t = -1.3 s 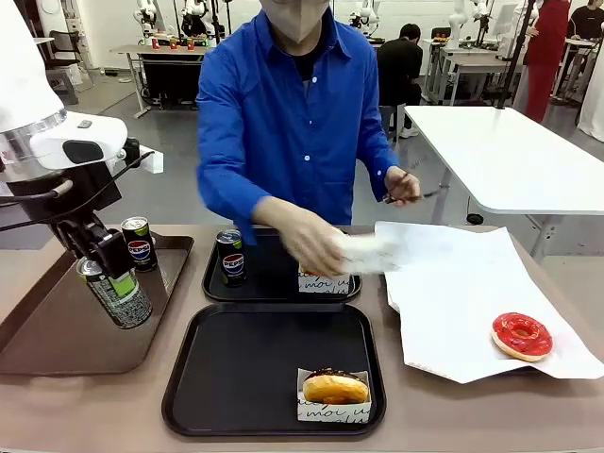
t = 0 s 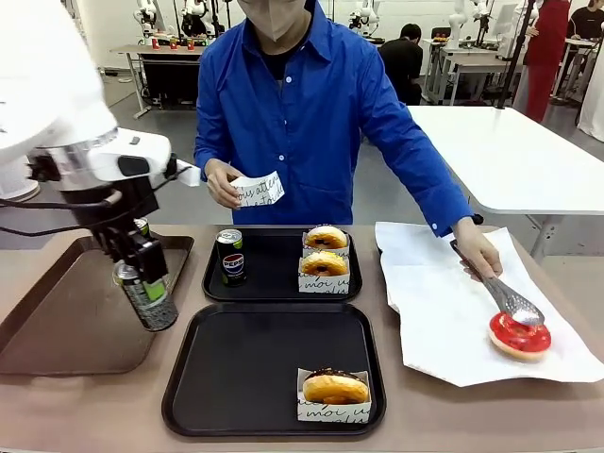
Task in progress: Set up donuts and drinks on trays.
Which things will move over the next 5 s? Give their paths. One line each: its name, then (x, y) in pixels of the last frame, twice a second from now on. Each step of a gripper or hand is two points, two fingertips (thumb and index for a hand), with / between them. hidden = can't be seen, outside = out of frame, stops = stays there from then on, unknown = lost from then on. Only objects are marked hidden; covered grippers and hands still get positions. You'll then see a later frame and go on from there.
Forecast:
black and green Pepsi can: (146, 294) (190, 297) (223, 301) (202, 306) (147, 308) (115, 310) (177, 315) (211, 320) (218, 322) stops
red glazed donut: (520, 336) (407, 247) (281, 170) (295, 205) (315, 270) (331, 323) stops
printed paper donut holder: (258, 190) (270, 190) (282, 190) (298, 220) (316, 283) (330, 333) stops
metal tongs: (499, 287) (420, 222) (331, 162) (352, 149) (374, 141) (387, 136) (365, 140) (352, 141) (352, 144) (357, 149) (363, 153)
hand on the left: (246, 178)/(240, 195) (254, 177)/(249, 193) (262, 175)/(259, 190) (273, 198)/(272, 216) (291, 252)/(289, 274) (306, 295)/(302, 320) outside outside outside outside outside
hand on the right: (499, 271)/(490, 278) (428, 209)/(418, 219) (343, 150)/(336, 166) (370, 145)/(363, 161) (390, 144)/(382, 161) (401, 144)/(392, 162) (377, 151)/(364, 166) (364, 153)/(349, 167) (365, 157)/(348, 171) (369, 163)/(352, 176) (374, 168)/(356, 181)
robot's left gripper: (157, 295)/(137, 280) (211, 291)/(190, 276) (235, 304)/(214, 290) (231, 308)/(210, 295) (137, 315)/(118, 297) (120, 312)/(103, 292) (192, 309)/(174, 292) (224, 324)/(205, 308) (233, 319)/(205, 297) (226, 289)/(189, 269) (208, 286)/(167, 265)

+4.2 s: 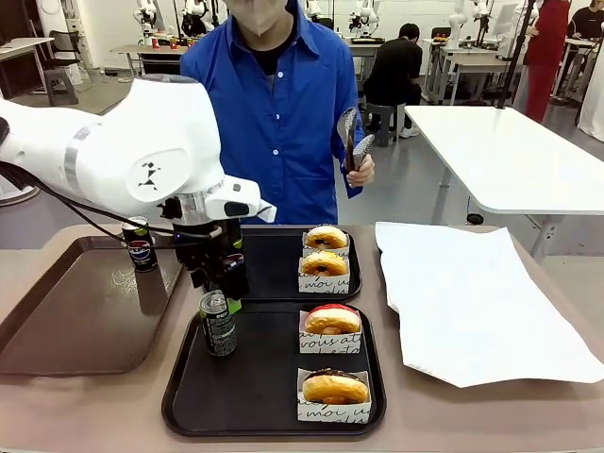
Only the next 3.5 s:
metal tongs: (354, 146) (359, 150) (365, 154) (369, 157) (370, 159) stops
hand on the right: (366, 160)/(349, 174) (371, 165)/(354, 178) (376, 170)/(358, 182) (380, 174)/(360, 185) stops
robot's left gripper: (234, 309)/(202, 285) (217, 286)/(177, 266) (210, 287)/(169, 267) (203, 255)/(161, 247) (90, 183)/(61, 215) (41, 200)/(27, 244) (18, 210)/(16, 254) (19, 220)/(21, 260)

